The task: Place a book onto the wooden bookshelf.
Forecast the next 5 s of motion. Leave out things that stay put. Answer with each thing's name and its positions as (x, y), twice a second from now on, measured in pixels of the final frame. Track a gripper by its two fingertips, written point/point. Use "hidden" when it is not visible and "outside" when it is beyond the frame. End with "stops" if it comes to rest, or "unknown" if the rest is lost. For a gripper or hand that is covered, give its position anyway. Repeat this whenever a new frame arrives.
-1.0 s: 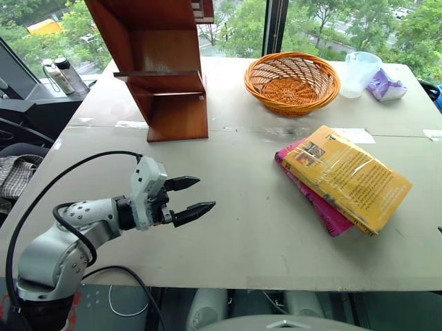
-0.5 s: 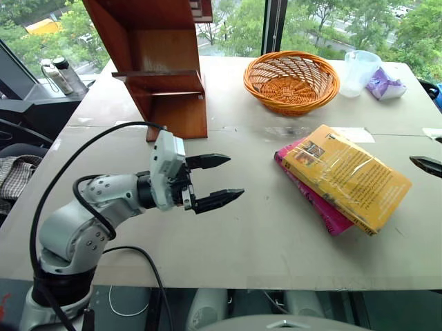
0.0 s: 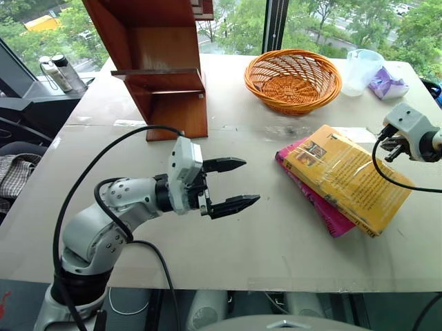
yellow book: (347, 178) (320, 192) (312, 198) (311, 199) (311, 199) (264, 197) (250, 196) (252, 196) (257, 196) (260, 195) (224, 169)
pink book: (329, 181) (329, 181) (329, 181) (329, 181) (331, 181) (299, 185) (285, 188) (287, 188) stops
left gripper: (247, 162)/(260, 197) (240, 168)/(255, 201) (237, 173)/(251, 205) (237, 178)/(250, 210) (235, 181)/(249, 212) (218, 183)/(233, 210) (184, 198)/(199, 201) (211, 203)/(217, 196) (232, 198)/(239, 189) (241, 193)/(247, 187) (212, 170)/(215, 163)
right gripper: (378, 141)/(383, 153) (342, 160)/(346, 167) (352, 157)/(352, 160) (381, 162)/(383, 168) (374, 178)/(378, 184) (340, 190)/(341, 195) (356, 181)/(347, 217) (360, 181)/(354, 223) (360, 186)/(352, 228) (360, 188)/(350, 230) (356, 154)/(343, 194)

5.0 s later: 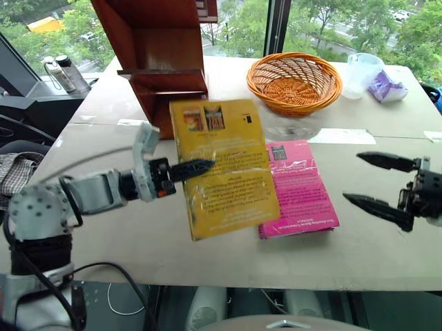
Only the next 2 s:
yellow book: (224, 169) (211, 15) (175, 44) (160, 55) (171, 62)
left gripper: (212, 170)/(215, 163) (211, 3)/(218, 10) (181, 41)/(182, 52) (155, 40)/(159, 57) (228, 75)/(249, 106)
right gripper: (356, 154)/(343, 194) (379, 95)/(357, 128) (377, 94)/(354, 128) (381, 97)/(356, 131) (389, 90)/(365, 124)

